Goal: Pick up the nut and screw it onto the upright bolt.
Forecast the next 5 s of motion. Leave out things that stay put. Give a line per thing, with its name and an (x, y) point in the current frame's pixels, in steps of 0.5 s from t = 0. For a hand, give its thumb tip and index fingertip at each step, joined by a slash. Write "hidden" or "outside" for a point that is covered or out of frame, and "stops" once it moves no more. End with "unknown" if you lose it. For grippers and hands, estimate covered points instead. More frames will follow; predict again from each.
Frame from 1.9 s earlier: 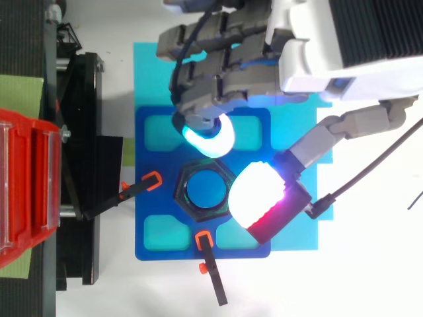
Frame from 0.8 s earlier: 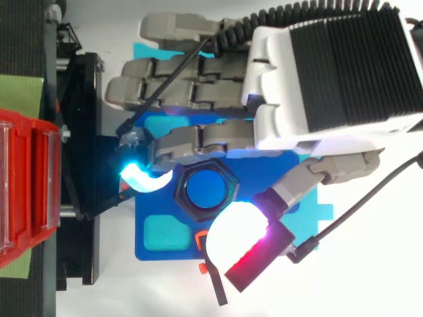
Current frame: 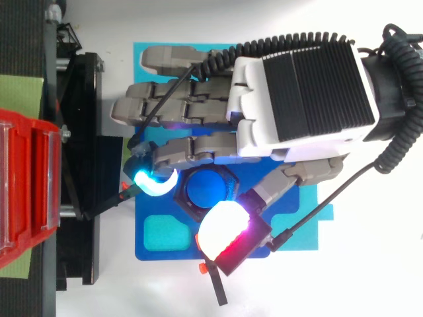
five-fingered robot hand: (213, 239)/(159, 185) (213, 231)/(163, 179) (224, 215)/(175, 162) (230, 204)/(186, 150) (227, 233)/(162, 174) (222, 255)/(147, 195) (222, 251)/(150, 192) (224, 236)/(161, 179) (226, 230)/(165, 173) (228, 223)/(171, 169) (232, 210)/(185, 161)

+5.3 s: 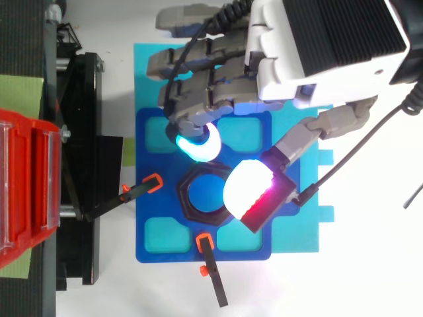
five-fingered robot hand: (235, 198)/(202, 151) (241, 197)/(223, 147) (234, 197)/(183, 137) (224, 217)/(157, 156) (222, 229)/(159, 169) (224, 227)/(165, 169) (225, 227)/(166, 169) (224, 227)/(165, 168) (228, 215)/(171, 158) (233, 207)/(185, 152) (236, 203)/(198, 149)

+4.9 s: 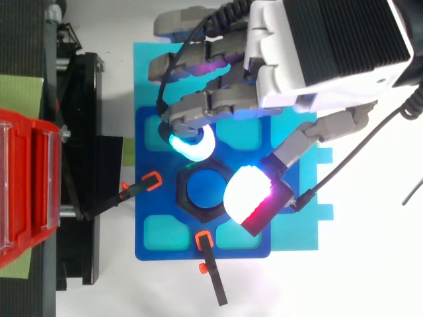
five-fingered robot hand: (235, 204)/(196, 150) (241, 196)/(206, 144) (241, 200)/(185, 141) (234, 224)/(132, 152) (227, 251)/(130, 182) (225, 256)/(137, 190) (230, 259)/(142, 194) (238, 260)/(149, 196) (245, 247)/(155, 186) (248, 237)/(164, 176) (251, 228)/(174, 167)

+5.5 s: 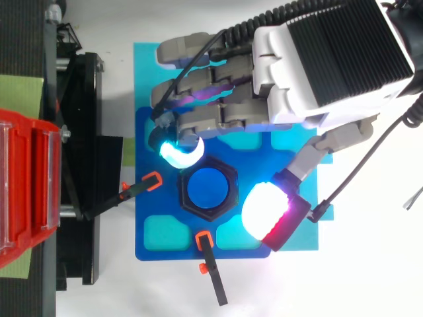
five-fingered robot hand: (253, 219)/(184, 158) (256, 213)/(182, 148) (257, 210)/(176, 141) (247, 235)/(163, 166) (237, 264)/(153, 194) (234, 272)/(153, 202) (227, 268)/(150, 199) (224, 264)/(147, 196) (230, 251)/(158, 186) (235, 239)/(168, 177) (240, 228)/(181, 167)

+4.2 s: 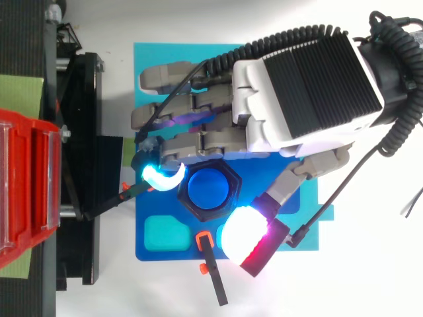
five-fingered robot hand: (233, 244)/(165, 181) (237, 236)/(171, 174) (242, 223)/(188, 163) (247, 209)/(205, 153) (241, 209)/(192, 151) (224, 230)/(145, 164) (222, 250)/(145, 185) (222, 266)/(147, 202) (232, 266)/(159, 207) (236, 256)/(163, 198) (243, 235)/(171, 174)

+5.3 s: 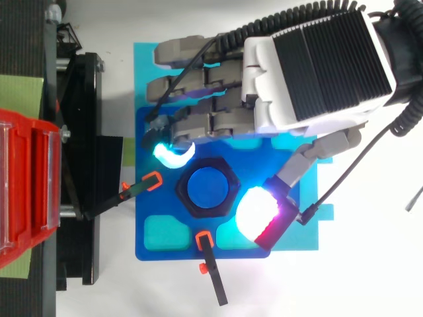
five-fingered robot hand: (247, 223)/(175, 159) (258, 204)/(186, 141) (267, 188)/(188, 125) (262, 191)/(160, 127) (251, 222)/(156, 162) (253, 213)/(172, 157) (256, 205)/(189, 152) (258, 201)/(195, 150) (259, 206)/(186, 153) (261, 210)/(177, 156) (246, 236)/(157, 178)

